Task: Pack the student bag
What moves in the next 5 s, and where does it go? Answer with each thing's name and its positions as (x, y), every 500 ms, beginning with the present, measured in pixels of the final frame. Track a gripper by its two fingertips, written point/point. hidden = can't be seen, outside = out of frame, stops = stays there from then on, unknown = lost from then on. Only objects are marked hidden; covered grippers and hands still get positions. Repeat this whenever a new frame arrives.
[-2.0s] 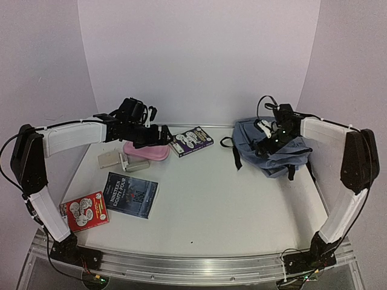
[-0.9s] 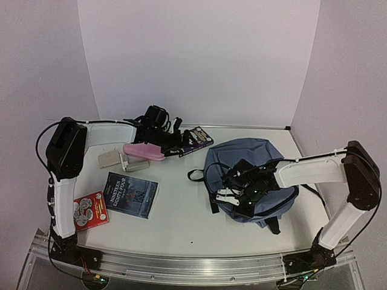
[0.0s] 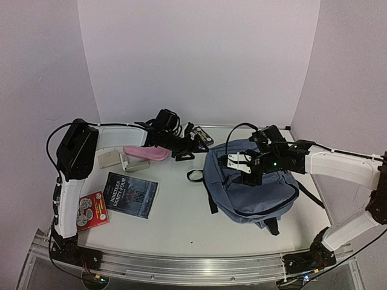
blue backpack: (250, 182) (250, 182) (250, 182) (250, 182) (250, 182) (244, 179) (236, 175) (228, 171) stops
robot's left gripper: (194, 158)/(208, 151) (196, 158)/(208, 150) (195, 158)/(207, 150) (195, 162)/(208, 153) (196, 161)/(208, 152) (196, 166)/(208, 158) (200, 163)/(200, 163) (192, 150)/(192, 150) (185, 149)/(192, 143) (181, 162)/(195, 154) (188, 177)/(202, 169)
robot's right gripper: (233, 181)/(233, 166) (227, 184)/(225, 174) (226, 189)/(225, 181) (226, 184)/(226, 183) (226, 182)/(226, 181) (222, 179)/(222, 179) (218, 176)/(218, 176) (222, 191)/(222, 191) (224, 195)/(224, 195) (210, 181)/(210, 181) (207, 175)/(207, 175)

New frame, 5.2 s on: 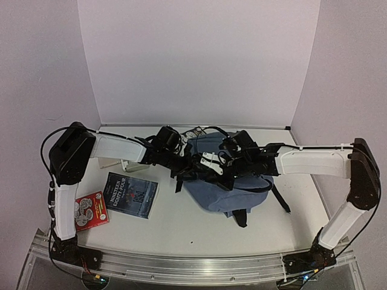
blue backpack: (226, 173) (228, 175) (227, 176) (227, 176) (221, 174) (219, 171) (224, 179) (217, 172) (215, 173) stops
robot's left gripper: (196, 178)/(206, 171) (200, 180)/(200, 180) (185, 173)/(196, 167) (191, 200)/(203, 193) (191, 191)/(191, 191) (183, 181)/(186, 178) (190, 196)/(207, 187) (181, 181)/(181, 181) (159, 163)/(176, 154) (186, 200)/(207, 192) (183, 204)/(199, 194)
robot's right gripper: (207, 179)/(207, 179) (213, 190)/(213, 190) (221, 203)/(221, 203) (216, 198)/(216, 198) (227, 200)/(227, 200) (241, 202)/(241, 202) (226, 199)/(226, 199) (232, 197)/(232, 197) (230, 198)/(230, 198) (225, 195)/(225, 195) (224, 195)/(224, 195)

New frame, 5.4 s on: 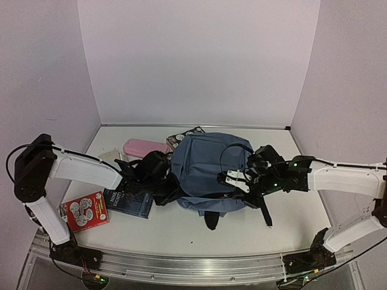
blue backpack: (213, 173) (214, 172) (215, 172) (213, 175) (212, 178) (208, 180) (207, 180) (213, 179) stops
robot's left gripper: (182, 194)/(182, 194) (168, 175)/(168, 175) (170, 167)/(180, 160) (173, 192)/(194, 177) (192, 193)/(194, 191) (180, 185)/(181, 185) (181, 187)/(181, 187) (177, 191)/(193, 180) (159, 184)/(173, 170) (157, 188)/(171, 174) (159, 184)/(177, 172)
robot's right gripper: (233, 196)/(233, 196) (255, 191)/(255, 191) (237, 205)/(237, 205) (225, 206)/(225, 206) (226, 205)/(226, 205) (244, 192)/(244, 192) (248, 192)/(248, 192) (251, 194)/(256, 177) (207, 197)/(212, 182) (199, 193)/(200, 191) (205, 175)/(205, 175)

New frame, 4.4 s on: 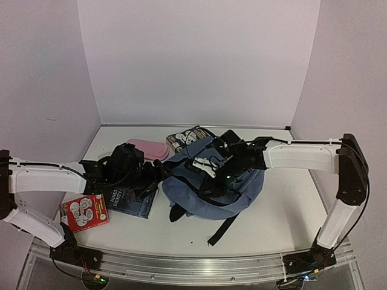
blue backpack: (213, 179) (213, 179) (215, 178) (220, 177) (231, 176) (232, 176) (232, 176) (233, 176) (249, 177) stops
robot's left gripper: (157, 187)/(172, 173) (156, 187)/(173, 175) (170, 186)/(180, 181) (175, 197)/(175, 196) (187, 192)/(192, 189) (172, 183)/(191, 175) (155, 178)/(177, 167) (145, 179)/(166, 168) (134, 157)/(152, 141) (144, 145)/(162, 130) (142, 150)/(160, 135)
robot's right gripper: (199, 196)/(201, 190) (202, 183)/(202, 183) (222, 152)/(222, 152) (252, 154)/(252, 154) (257, 168)/(261, 166) (258, 150)/(273, 144) (233, 152)/(244, 144) (234, 172)/(243, 166) (253, 166)/(264, 160) (224, 124)/(236, 120) (185, 143)/(198, 135)

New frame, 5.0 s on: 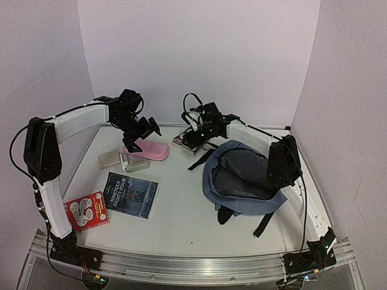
purple paperback book: (193, 138) (193, 138) (193, 140) (190, 156) (186, 172) (184, 182) (186, 181) (188, 177) (190, 170) (199, 160) (207, 150)
robot's left gripper: (142, 151)/(160, 135) (136, 151)/(155, 135) (133, 152)/(152, 136) (133, 152)/(152, 137) (148, 159)/(159, 149) (167, 181)/(180, 173) (168, 186)/(178, 179) (174, 171)/(176, 170) (175, 158)/(176, 157) (178, 136)/(180, 134) (192, 139)/(193, 137)
robot's right gripper: (184, 143)/(197, 135) (181, 148)/(192, 139) (185, 151)/(188, 147) (188, 166)/(189, 164) (187, 201)/(188, 197) (198, 194)/(202, 185) (194, 201)/(200, 194) (194, 200)/(202, 191) (211, 160)/(221, 146) (228, 161)/(233, 133) (225, 159)/(225, 128)

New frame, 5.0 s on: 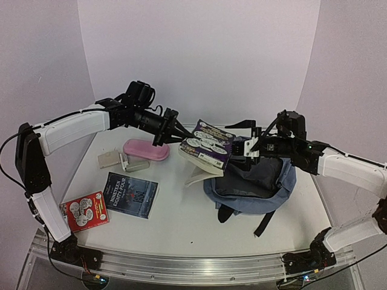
blue backpack: (249, 176) (249, 176) (249, 176) (249, 176) (249, 176) (249, 176) (249, 176) (240, 177) (234, 177) stops
purple paperback book: (207, 150) (205, 146) (213, 109) (206, 127) (207, 126) (201, 142) (179, 150) (163, 151) (156, 154) (170, 158) (180, 150)
robot's left gripper: (191, 139)/(192, 137) (194, 138)/(195, 136) (156, 122)/(167, 100) (179, 125)/(188, 115) (192, 124)/(193, 123) (187, 146)/(189, 143) (170, 151)/(172, 147) (148, 144)/(150, 140) (146, 153)/(148, 149) (161, 158)/(163, 155) (170, 149)/(172, 146)
robot's right gripper: (225, 159)/(226, 128) (222, 147)/(222, 143) (223, 111)/(224, 108) (214, 124)/(214, 124) (215, 121)/(215, 124) (238, 136)/(246, 134) (242, 197)/(247, 187) (206, 196)/(210, 190) (203, 162)/(213, 154) (215, 160)/(225, 153) (224, 179)/(232, 173)

